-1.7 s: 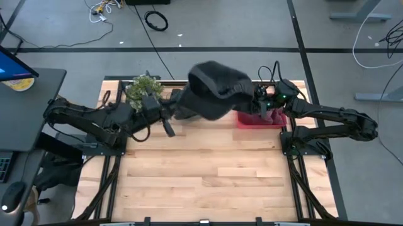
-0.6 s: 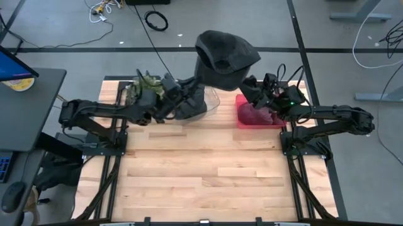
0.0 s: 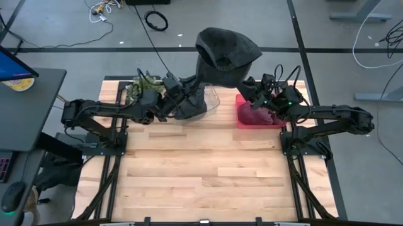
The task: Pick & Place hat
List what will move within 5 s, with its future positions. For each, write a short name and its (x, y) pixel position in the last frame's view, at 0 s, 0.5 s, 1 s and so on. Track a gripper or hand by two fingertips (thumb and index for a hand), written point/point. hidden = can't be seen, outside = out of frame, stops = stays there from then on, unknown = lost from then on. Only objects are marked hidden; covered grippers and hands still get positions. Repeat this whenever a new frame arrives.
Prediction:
dark gray baseball cap: (227, 57) (226, 56) (230, 55) (238, 52) (234, 62) (223, 78) (212, 95) (210, 99) (210, 100) (208, 96) (203, 85)
robot's left gripper: (203, 75)/(203, 75) (203, 76)/(204, 76) (204, 78)/(206, 80) (193, 70)/(201, 78) (174, 59)/(184, 67) (179, 60)/(187, 72) (198, 76)/(204, 88) (193, 72)/(198, 85) (199, 85)/(202, 97) (204, 76)/(207, 87) (207, 77)/(207, 77)
robot's right gripper: (234, 82)/(233, 79) (233, 79)/(233, 79) (236, 76)/(236, 76) (244, 72)/(244, 72) (242, 83)/(242, 83) (234, 96)/(234, 96) (230, 102)/(230, 102) (230, 102)/(230, 102) (230, 103)/(230, 103) stops

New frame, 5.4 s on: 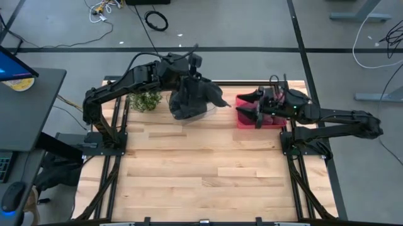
dark gray baseball cap: (205, 89) (206, 93) (211, 100) (213, 101) (214, 100) (216, 95) (216, 94) (211, 94) (209, 91) (209, 87) (208, 81)
robot's left gripper: (211, 80)/(210, 81) (213, 87)/(213, 87) (219, 96)/(218, 96) (221, 100)/(221, 100) (221, 98)/(221, 98) (226, 86)/(226, 86) (228, 88)/(228, 88) (227, 89)/(227, 90) (222, 77)/(222, 79) (217, 77)/(217, 77) (215, 73)/(215, 73)
robot's right gripper: (235, 109)/(236, 97) (241, 109)/(241, 102) (237, 117)/(238, 119) (225, 109)/(223, 113) (226, 104)/(220, 109) (223, 112)/(219, 118) (226, 104)/(219, 110) (223, 102)/(222, 102) (225, 102)/(225, 102) (233, 111)/(225, 113) (235, 119)/(227, 124)

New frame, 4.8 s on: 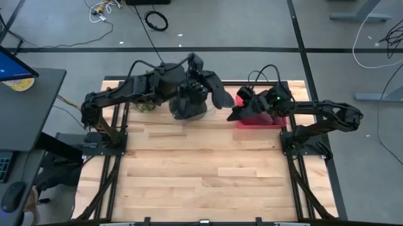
dark gray baseball cap: (208, 82) (208, 79) (205, 77) (203, 82) (200, 88) (197, 93) stops
human hand on the left: outside outside (199, 224)/(192, 218) (195, 224)/(188, 218) (191, 224)/(183, 219) (188, 224)/(179, 220) (188, 222)/(181, 217) (186, 223)/(181, 219) (183, 225)/(181, 222) outside outside
robot's left gripper: (215, 73)/(215, 74) (217, 73)/(217, 73) (219, 72)/(219, 72) (209, 79)/(208, 80) (198, 79)/(198, 79) (199, 87)/(199, 87) (204, 95)/(204, 95) (206, 90)/(204, 91) (206, 80)/(203, 85) (191, 77)/(192, 83) (210, 113)/(210, 114)
robot's right gripper: (240, 116)/(228, 120) (233, 122)/(226, 126) (231, 119)/(225, 124) (230, 118)/(224, 123) (230, 117)/(224, 122) (230, 118)/(224, 122) (230, 117)/(224, 122) (230, 117)/(224, 122) (231, 118)/(224, 122) stops

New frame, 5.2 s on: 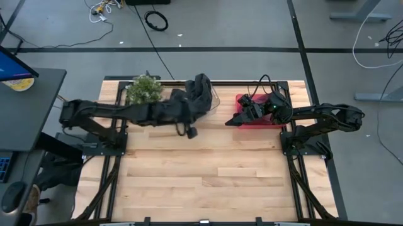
robot's left gripper: (207, 114)/(207, 114) (170, 97)/(170, 97) (146, 102)/(146, 102) (140, 110)/(140, 110) (152, 124)/(152, 124) (157, 133)/(157, 133) stops
robot's right gripper: (232, 120)/(225, 124) (232, 120)/(225, 124) (230, 121)/(225, 125) (229, 120)/(224, 125) (228, 119)/(224, 124) (226, 119)/(223, 124) (227, 118)/(224, 122) (239, 123)/(238, 123) (251, 132)/(251, 132) (267, 130)/(267, 129) (263, 131)/(263, 131)

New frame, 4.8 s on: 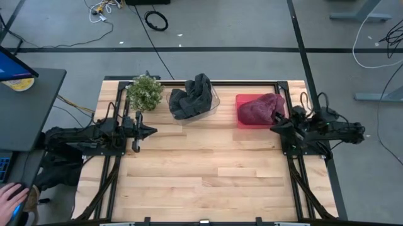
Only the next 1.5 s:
robot's right gripper: (270, 130)/(270, 130) (257, 133)/(257, 133) (252, 134)/(251, 134) (251, 132)/(251, 131)

